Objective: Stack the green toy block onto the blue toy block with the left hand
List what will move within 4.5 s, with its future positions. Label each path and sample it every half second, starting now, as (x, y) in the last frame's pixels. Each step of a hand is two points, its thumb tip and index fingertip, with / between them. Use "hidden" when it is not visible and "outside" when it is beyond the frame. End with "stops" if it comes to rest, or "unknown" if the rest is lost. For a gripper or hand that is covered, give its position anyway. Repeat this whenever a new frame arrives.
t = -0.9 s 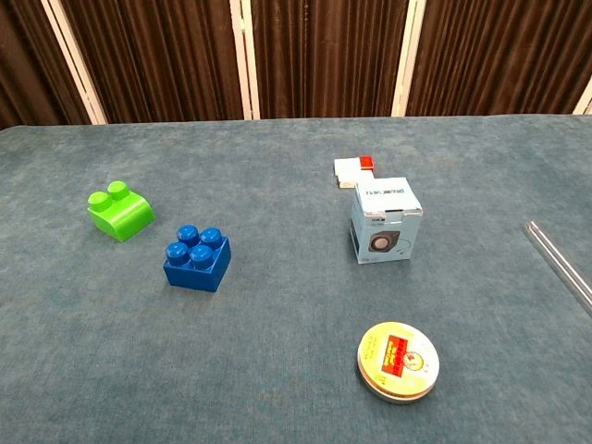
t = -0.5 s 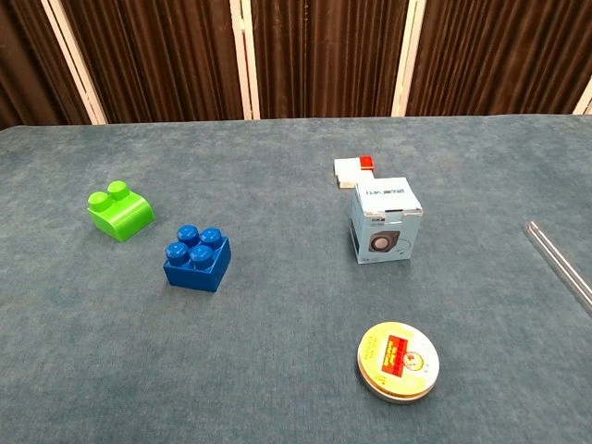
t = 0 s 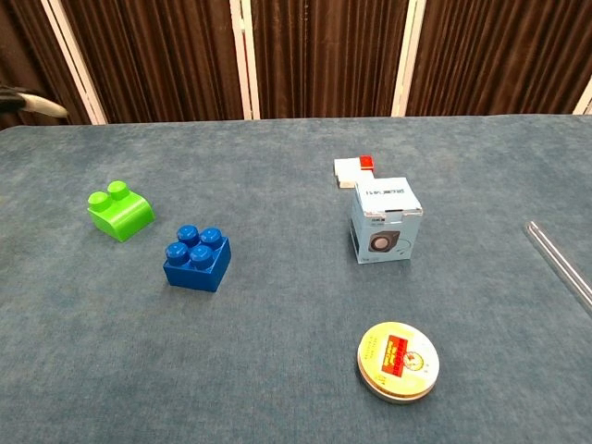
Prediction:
green toy block: (121, 213) (121, 213) (126, 216) (137, 186) (147, 188) (167, 216) (181, 225) (190, 235) (193, 239) (193, 240)
left robot hand: (0, 196)/(67, 114) (89, 221)/(147, 154) (114, 232)/(142, 192) (125, 204)/(152, 158) (136, 206)/(161, 161) (159, 235)/(183, 189) (175, 244)/(198, 197) (183, 254)/(207, 208) (188, 262)/(212, 215) (156, 224)/(202, 143)

